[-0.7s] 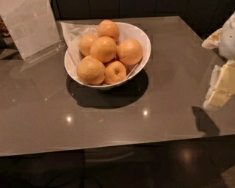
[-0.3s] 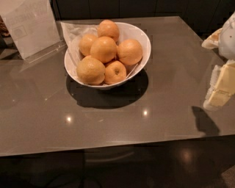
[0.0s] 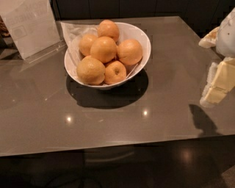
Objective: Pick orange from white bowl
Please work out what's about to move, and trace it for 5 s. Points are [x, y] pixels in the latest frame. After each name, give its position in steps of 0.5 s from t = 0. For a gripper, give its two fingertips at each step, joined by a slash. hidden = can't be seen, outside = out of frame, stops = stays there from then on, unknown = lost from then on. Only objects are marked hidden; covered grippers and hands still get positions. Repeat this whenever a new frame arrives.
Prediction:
white robot gripper: [205, 104]/[200, 44] [181, 86]/[170, 35] [166, 77]/[152, 29] [155, 72]/[141, 25] [140, 70]/[123, 26] [127, 69]/[107, 31] [121, 70]/[100, 33] [118, 70]/[98, 33] [113, 69]/[95, 35] [108, 67]/[93, 39] [105, 65]/[93, 42]

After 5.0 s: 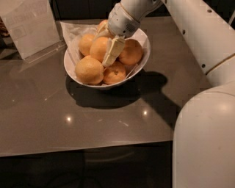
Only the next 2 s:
orange: [102, 50] [102, 49] [102, 47] [105, 45] [115, 46]
white robot gripper: [105, 65]/[93, 42] [104, 63]/[93, 42] [103, 61]/[93, 38] [105, 60]/[96, 33] [113, 64]/[105, 32]

